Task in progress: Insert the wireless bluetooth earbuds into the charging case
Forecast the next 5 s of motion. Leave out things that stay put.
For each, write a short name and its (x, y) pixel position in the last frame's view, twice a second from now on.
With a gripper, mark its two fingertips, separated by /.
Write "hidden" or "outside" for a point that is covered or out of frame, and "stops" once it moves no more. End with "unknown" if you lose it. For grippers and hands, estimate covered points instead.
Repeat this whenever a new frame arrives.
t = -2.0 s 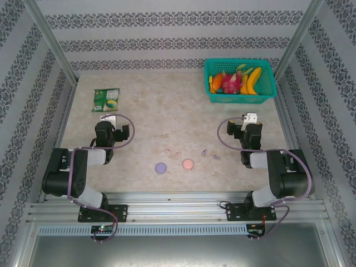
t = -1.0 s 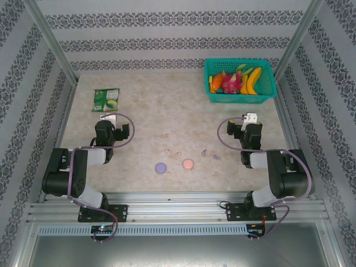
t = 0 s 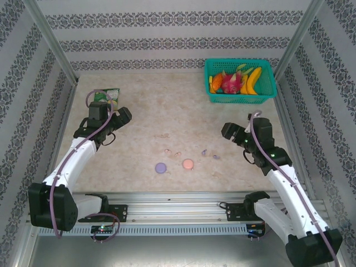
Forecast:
pink round charging case: (188, 164) (188, 164) (188, 164) (188, 164) (188, 164) hidden hidden hidden (184, 120) (186, 126) (189, 136)
robot's left gripper: (111, 124)/(127, 114) (123, 136)/(137, 124) (126, 136)/(139, 123) (127, 134)/(140, 122) (127, 134)/(141, 122) (127, 134)/(141, 122) (129, 135)/(142, 122) (129, 130)/(143, 118) (136, 127)/(149, 116) stops
robot's right gripper: (226, 127)/(241, 134) (191, 150)/(208, 153) (182, 157)/(199, 158) (181, 161)/(196, 162) (181, 164)/(195, 165) (182, 164)/(195, 165) (185, 164)/(194, 164) (181, 144)/(190, 146) (174, 115)/(182, 118) (185, 130)/(193, 131) (183, 137)/(195, 137)

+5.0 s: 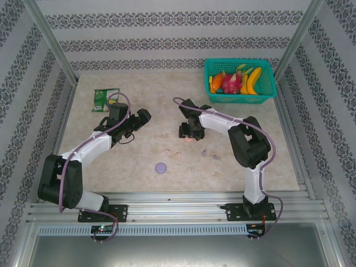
pink round charging case: (190, 136) (187, 137) (186, 136) (185, 136) stops
robot's right gripper: (184, 137)/(195, 137) (178, 140)/(191, 141) (180, 139)/(193, 141) (183, 117)/(196, 121) (177, 131)/(190, 134) (175, 140)/(188, 142) (173, 140)/(187, 141) (176, 133)/(190, 132) (177, 137)/(190, 135) (177, 139)/(189, 137) (177, 139)/(188, 137)

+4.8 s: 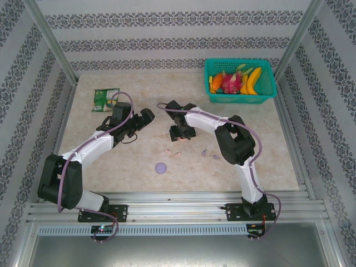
pink round charging case: (182, 136) (183, 136) (185, 130) (183, 125) (180, 120) (178, 116) (178, 116) (176, 116) (176, 116) (177, 114) (179, 112)
robot's left gripper: (138, 127)/(152, 116) (138, 127)/(152, 117) (141, 127)/(155, 117) (155, 129)/(168, 123) (164, 125)/(175, 121) (170, 120)/(178, 117) (173, 119)/(180, 117) (176, 118)/(179, 116) (176, 118)/(178, 117) stops
robot's right gripper: (177, 139)/(189, 136) (178, 139)/(187, 137) (181, 131)/(189, 132) (179, 115)/(184, 122) (176, 110)/(179, 118) (175, 111)/(178, 119) (175, 111)/(178, 119) (174, 110)/(176, 119) (173, 109)/(177, 120) (190, 105)/(194, 118) (189, 111)/(196, 117)

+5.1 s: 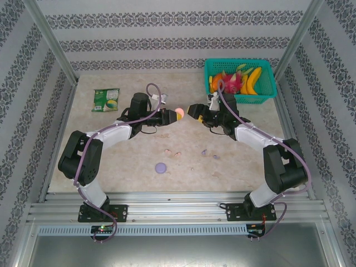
robot's left gripper: (179, 118)/(180, 117) (179, 118)/(180, 118) (179, 118)/(180, 118) (179, 118)/(181, 118) (180, 117)/(181, 117) (180, 117)/(181, 117) (180, 116)/(181, 116) (180, 116)/(181, 116) (179, 116)/(182, 115) (174, 116)/(184, 115) (159, 99)/(175, 102)
robot's right gripper: (187, 111)/(195, 117) (183, 115)/(190, 119) (186, 115)/(193, 120) (188, 116)/(194, 121) (184, 117)/(189, 121) (183, 114)/(187, 118) (183, 114)/(185, 116) (183, 114)/(183, 114) (183, 114)/(183, 114) (186, 115)/(186, 115) (189, 113)/(189, 113)

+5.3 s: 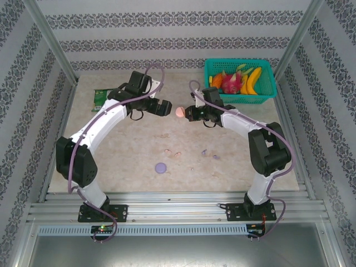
pink round charging case: (180, 112) (180, 119) (181, 122) (181, 122) (181, 121) (181, 121) (181, 121) (181, 121) (175, 122) (167, 114) (164, 115)
robot's left gripper: (151, 103)/(168, 109) (168, 110)/(178, 115) (172, 115)/(178, 117) (175, 117)/(180, 118) (176, 122)/(180, 123) (177, 125)/(180, 125) (179, 124)/(181, 124) (179, 124)/(181, 124) (174, 125)/(176, 126) (167, 117)/(169, 118) (156, 118)/(159, 119)
robot's right gripper: (186, 114)/(186, 114) (185, 119)/(185, 119) (185, 122)/(185, 122) (185, 121)/(185, 121) (185, 121)/(185, 121) (184, 121)/(184, 121) (184, 121)/(184, 121) (185, 121)/(186, 120) (194, 116)/(200, 115) (199, 131)/(208, 133) (189, 149)/(200, 152)

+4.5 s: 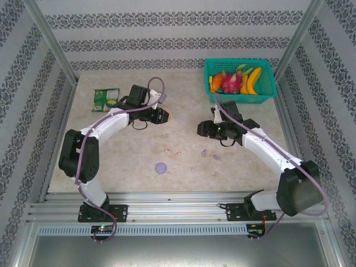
pink round charging case: (167, 114) (164, 115) (160, 116) (157, 115) (153, 113) (152, 111) stops
robot's left gripper: (167, 117)/(169, 118) (156, 118)/(159, 119) (156, 117)/(159, 118) (160, 118)/(162, 119) (154, 114)/(157, 116) stops
robot's right gripper: (199, 131)/(208, 133) (189, 149)/(200, 152) (183, 149)/(194, 154) (185, 147)/(196, 153) (177, 150)/(189, 154) (175, 153)/(188, 156) (176, 154)/(188, 157) (179, 157)/(191, 159) (172, 152)/(183, 150) (175, 156)/(185, 153) (177, 155)/(186, 151)

